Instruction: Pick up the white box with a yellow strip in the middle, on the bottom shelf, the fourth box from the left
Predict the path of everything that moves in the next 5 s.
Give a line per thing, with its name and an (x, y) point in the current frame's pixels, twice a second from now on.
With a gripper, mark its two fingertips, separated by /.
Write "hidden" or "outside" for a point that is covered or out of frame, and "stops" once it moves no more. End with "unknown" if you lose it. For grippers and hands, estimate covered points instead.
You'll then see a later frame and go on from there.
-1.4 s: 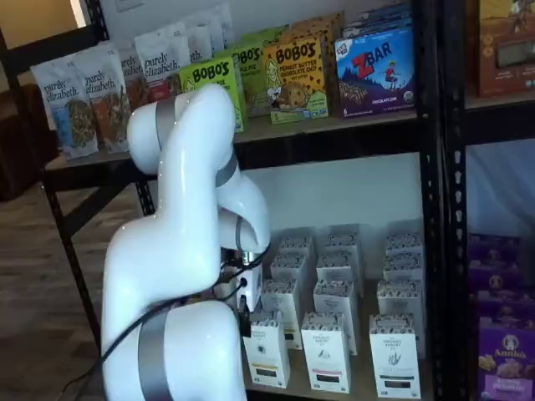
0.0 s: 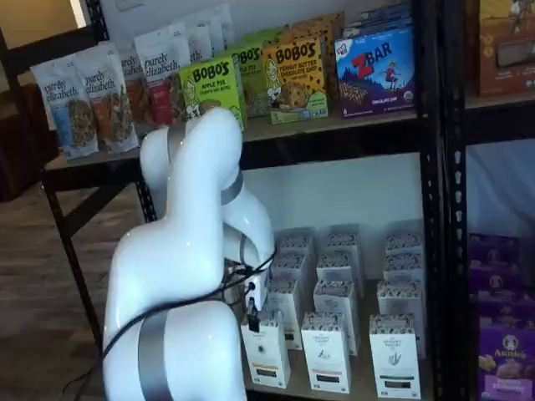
gripper: (255, 321)/(263, 295) (259, 319)/(267, 296) (258, 323)/(266, 300) (258, 328)/(266, 304) (260, 330)/(267, 306) (262, 330)/(269, 306) (261, 331)/(268, 307) (262, 331)/(268, 310) (262, 331)/(267, 312) (262, 330)/(266, 315) (261, 331)/(265, 316)

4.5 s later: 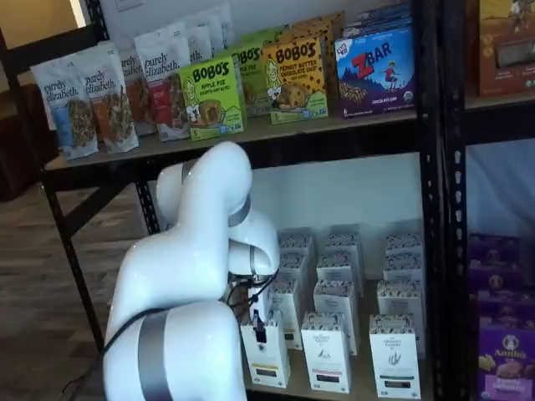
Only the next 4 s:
white box with yellow strip: (266, 349) (264, 351) (262, 354) (258, 359) (254, 365) (250, 371) (247, 373) (243, 362) (237, 345)
gripper: (262, 330)/(266, 315) (261, 331)/(265, 316) (258, 334)/(263, 319) (255, 338)/(260, 323) (250, 346)/(255, 329) (244, 350)/(250, 332) (241, 347)/(247, 330) (235, 334)/(242, 317) (230, 319)/(237, 302)

